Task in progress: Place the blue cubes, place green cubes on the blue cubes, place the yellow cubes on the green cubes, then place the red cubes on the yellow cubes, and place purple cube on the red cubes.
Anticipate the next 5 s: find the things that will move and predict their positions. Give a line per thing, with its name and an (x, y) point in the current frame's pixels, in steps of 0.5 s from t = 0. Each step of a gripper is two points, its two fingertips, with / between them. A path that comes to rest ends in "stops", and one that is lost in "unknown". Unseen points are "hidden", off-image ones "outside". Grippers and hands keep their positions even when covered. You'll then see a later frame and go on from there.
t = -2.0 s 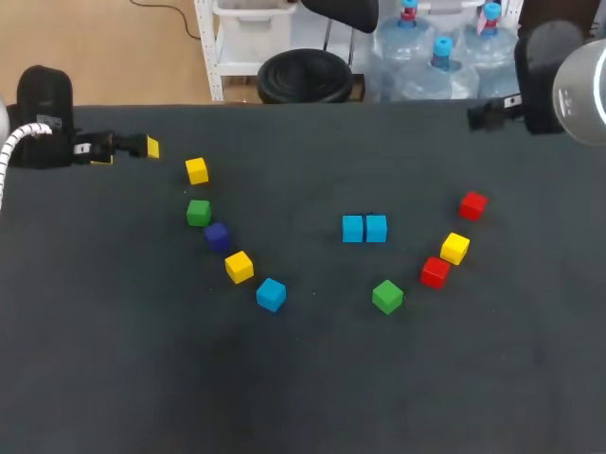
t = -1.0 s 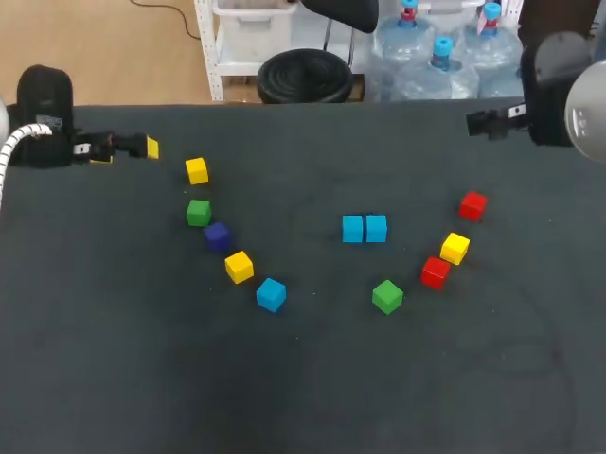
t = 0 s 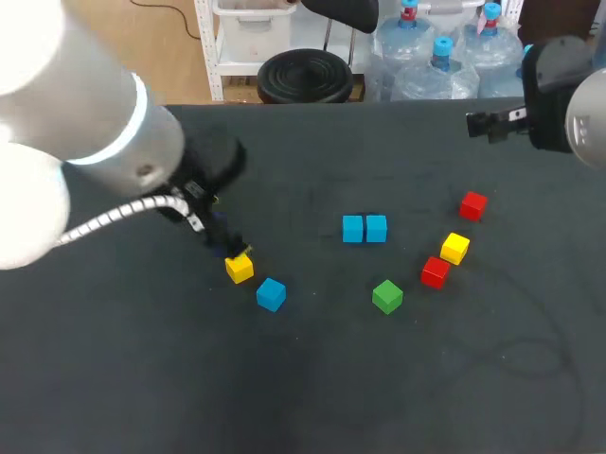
light blue cube: (271, 295) (271, 295) (271, 295) (271, 295) (271, 295) (269, 296) (281, 279) (297, 256) (312, 235) (323, 224) (327, 226)
robot's left gripper: (211, 204)/(240, 248) (235, 242)/(239, 299) (275, 258)/(252, 312) (291, 266)/(253, 308) (287, 267)/(256, 303) (275, 284)/(264, 297) (271, 264)/(266, 279) (289, 230)/(291, 244) (309, 221)/(310, 235) (322, 211)/(321, 224) (325, 213)/(325, 226)

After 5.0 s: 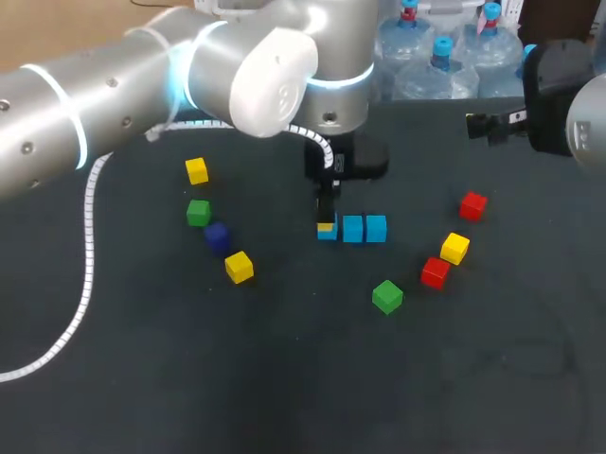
robot's left gripper: (325, 214)/(325, 226) (324, 218)/(325, 231) (324, 219)/(325, 232) (321, 209)/(325, 246) (322, 217)/(324, 238) stops

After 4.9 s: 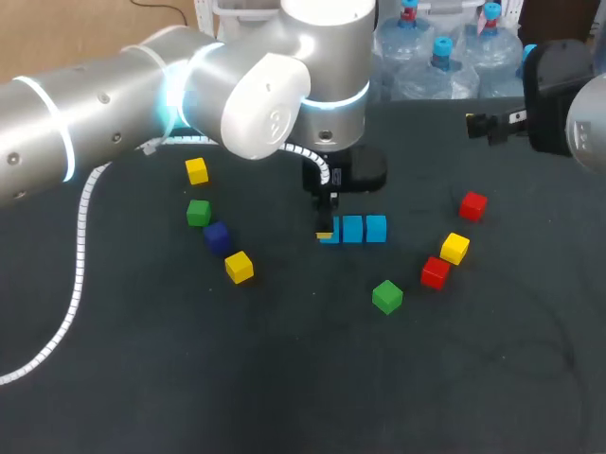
green cube: (199, 213) (199, 213) (199, 213) (199, 213) (199, 213) (199, 213) (199, 213) (199, 213) (197, 211) (222, 197) (257, 185)
robot's left gripper: (325, 220)/(325, 234) (324, 215)/(324, 245) (313, 193)/(319, 232) (252, 187)/(261, 230) (202, 175)/(200, 218) (189, 179)/(178, 223) (196, 190)/(186, 232) (203, 190)/(194, 231) (199, 200)/(195, 218) (207, 176)/(208, 189) (253, 177)/(255, 191)

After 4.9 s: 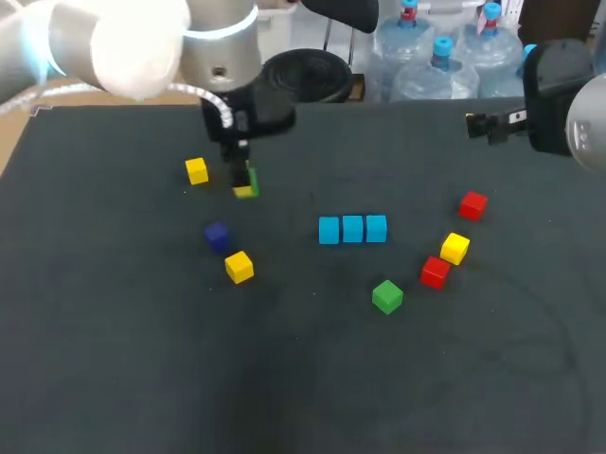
green cube: (247, 184) (296, 193) (323, 198) (321, 197) (325, 199) (342, 204) (340, 209) (339, 214) stops
robot's left gripper: (241, 176)/(242, 190) (291, 185)/(293, 200) (319, 192)/(321, 206) (317, 190)/(319, 204) (320, 192)/(322, 206) (338, 198)/(339, 212) (343, 204)/(342, 218) (335, 208)/(335, 222) stops

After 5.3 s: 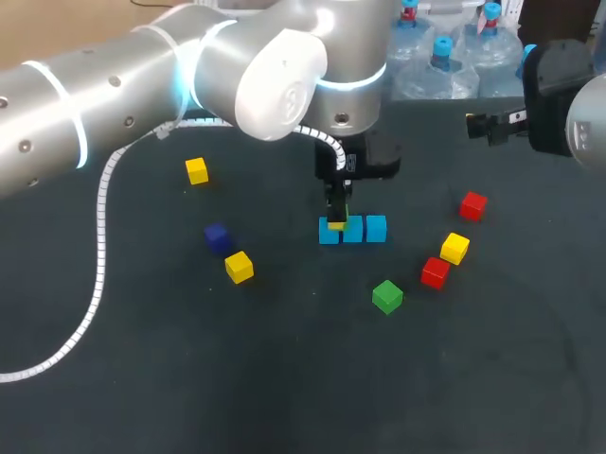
robot's left gripper: (335, 210)/(336, 224) (335, 203)/(336, 234) (342, 190)/(342, 231) (331, 169)/(331, 212) (301, 153)/(305, 199) (285, 149)/(281, 194) (312, 124)/(320, 162) (266, 112)/(289, 147) (223, 143)/(261, 180) (216, 137)/(268, 169) (243, 119)/(294, 148)

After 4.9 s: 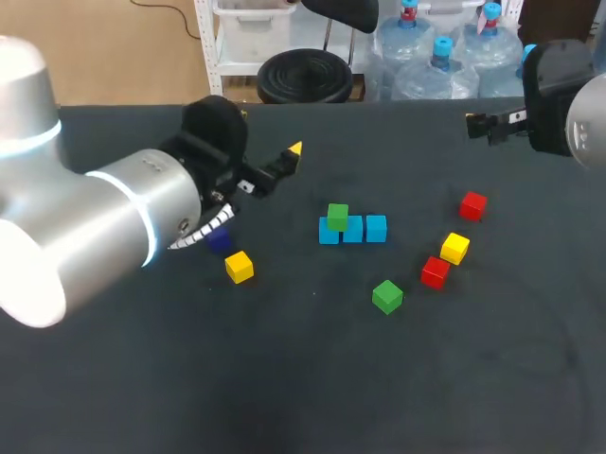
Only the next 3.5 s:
robot's right gripper: (473, 123)/(531, 107) (473, 123)/(531, 107) (459, 134)/(515, 111) (439, 201)/(477, 151) (419, 247)/(434, 188) (415, 271)/(420, 207) (425, 268)/(415, 204) (420, 259)/(417, 197)

